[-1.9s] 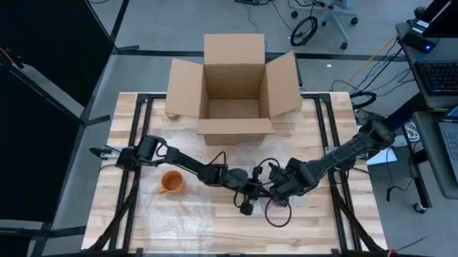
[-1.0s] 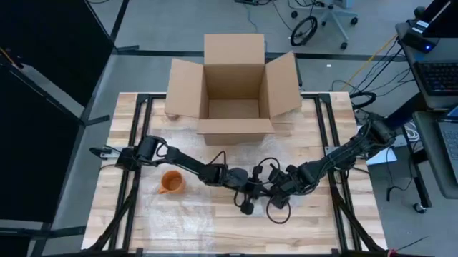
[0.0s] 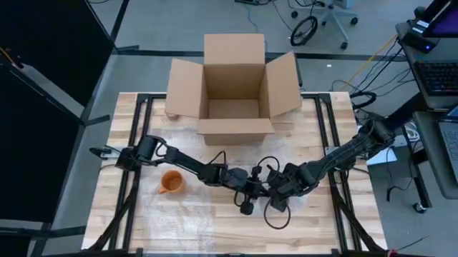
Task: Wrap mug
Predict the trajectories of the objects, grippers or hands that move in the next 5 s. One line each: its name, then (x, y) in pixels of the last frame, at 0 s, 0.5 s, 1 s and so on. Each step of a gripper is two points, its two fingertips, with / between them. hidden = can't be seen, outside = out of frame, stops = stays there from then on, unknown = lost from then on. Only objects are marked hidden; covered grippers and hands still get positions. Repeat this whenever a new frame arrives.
clear bubble wrap sheet: (273, 178) (273, 178) (273, 178) (273, 178) (273, 178) (273, 178) (273, 178) (274, 179) (275, 181) (275, 182) (277, 190)
left gripper: (276, 197)/(276, 193) (272, 196)/(273, 188) (261, 191)/(262, 181) (253, 185)/(254, 175) (246, 175)/(246, 165) (241, 164)/(239, 155) (243, 161)/(241, 153) (248, 166)/(246, 159) (256, 172)/(255, 167) (263, 179)/(263, 175) (263, 198)/(263, 196)
right gripper: (278, 196)/(274, 188) (279, 194)/(275, 185) (281, 194)/(277, 186) (279, 194)/(276, 188) (277, 191)/(276, 187) (275, 185)/(274, 181) (276, 174)/(275, 165) (279, 177)/(278, 167) (281, 190)/(281, 183) (282, 202)/(283, 199) (282, 206)/(283, 200)

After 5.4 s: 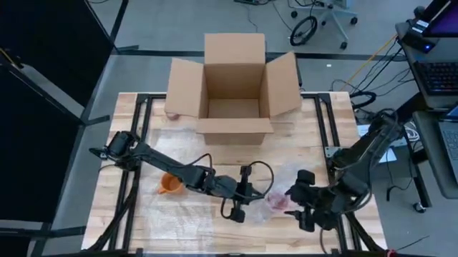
left gripper: (263, 198)/(264, 196) (263, 200)/(264, 198) (263, 203)/(265, 199) (262, 206)/(265, 200) (259, 198)/(261, 188) (254, 180)/(253, 168) (262, 195)/(263, 182) (259, 200)/(261, 186) (263, 196)/(264, 183) (263, 192)/(263, 180) (260, 190)/(260, 178)
right gripper: (283, 213)/(285, 194) (278, 183)/(271, 166) (280, 191)/(276, 176) (282, 200)/(280, 185) (284, 206)/(284, 192) (286, 209)/(287, 196) stops

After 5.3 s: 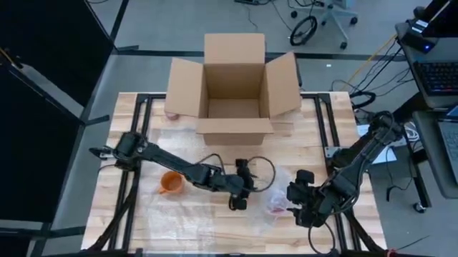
left gripper: (258, 188)/(258, 177) (263, 202)/(265, 190) (268, 215)/(271, 204) (273, 226)/(277, 214) (273, 226)/(278, 214) (274, 225)/(278, 213) (272, 216)/(275, 205) (270, 207)/(272, 196) (271, 199)/(271, 188) (274, 199)/(274, 188) (277, 200)/(277, 190)
right gripper: (286, 209)/(288, 197) (284, 208)/(285, 195) (282, 206)/(283, 193) (279, 201)/(279, 188) (271, 196)/(269, 183) (274, 199)/(273, 188) (274, 199)/(273, 191) (273, 199)/(273, 194) stops

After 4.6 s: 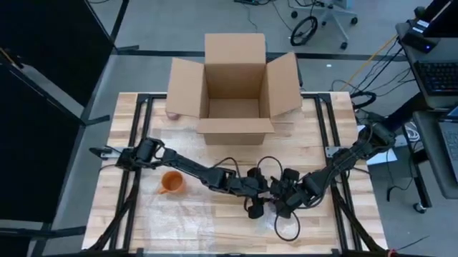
left gripper: (275, 200)/(275, 189) (277, 200)/(278, 191) (266, 199)/(266, 193) (261, 200)/(261, 197) (261, 200)/(261, 197) (261, 200)/(261, 197) (262, 200)/(262, 197) (262, 201)/(262, 193) (261, 201)/(262, 189) (262, 204)/(263, 192) (262, 206)/(265, 195)
right gripper: (273, 198)/(273, 195) (273, 198)/(273, 195) (272, 201)/(270, 193) (269, 203)/(266, 193) (268, 203)/(265, 193) (266, 202)/(263, 193) (268, 201)/(265, 192) (270, 201)/(268, 190) (273, 201)/(270, 188) (270, 202)/(268, 191) (267, 203)/(265, 194)

